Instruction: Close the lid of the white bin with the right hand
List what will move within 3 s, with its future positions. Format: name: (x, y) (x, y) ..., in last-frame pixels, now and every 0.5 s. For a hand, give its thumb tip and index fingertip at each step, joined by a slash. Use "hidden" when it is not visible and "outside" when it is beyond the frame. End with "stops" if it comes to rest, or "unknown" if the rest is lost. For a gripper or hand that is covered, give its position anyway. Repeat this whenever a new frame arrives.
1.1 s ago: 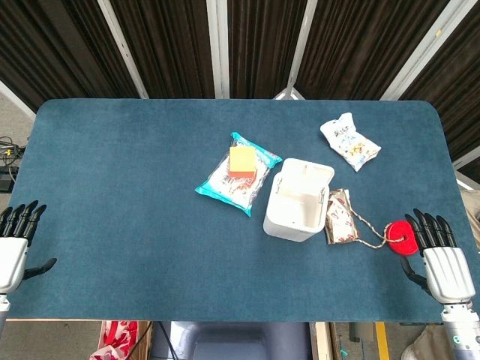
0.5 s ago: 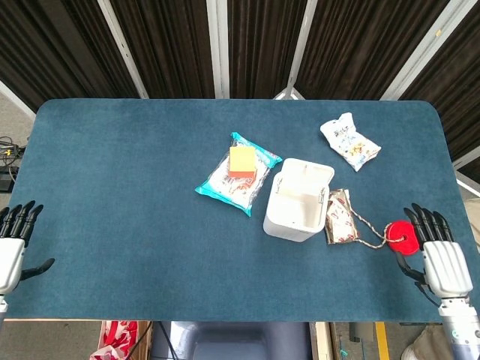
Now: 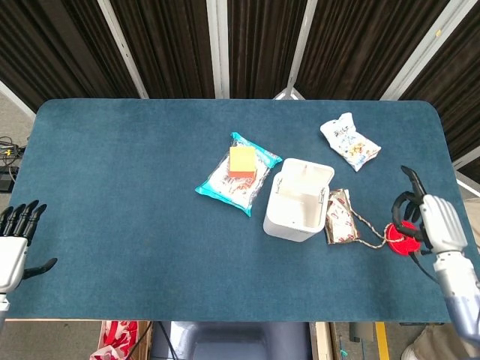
right hand: (395, 208)/(403, 167) (363, 189)/(367, 151) (330, 192)/(331, 157) (318, 205)/(311, 171) (314, 222)/(304, 191) (306, 243)/(292, 214) (303, 245)/(289, 217)

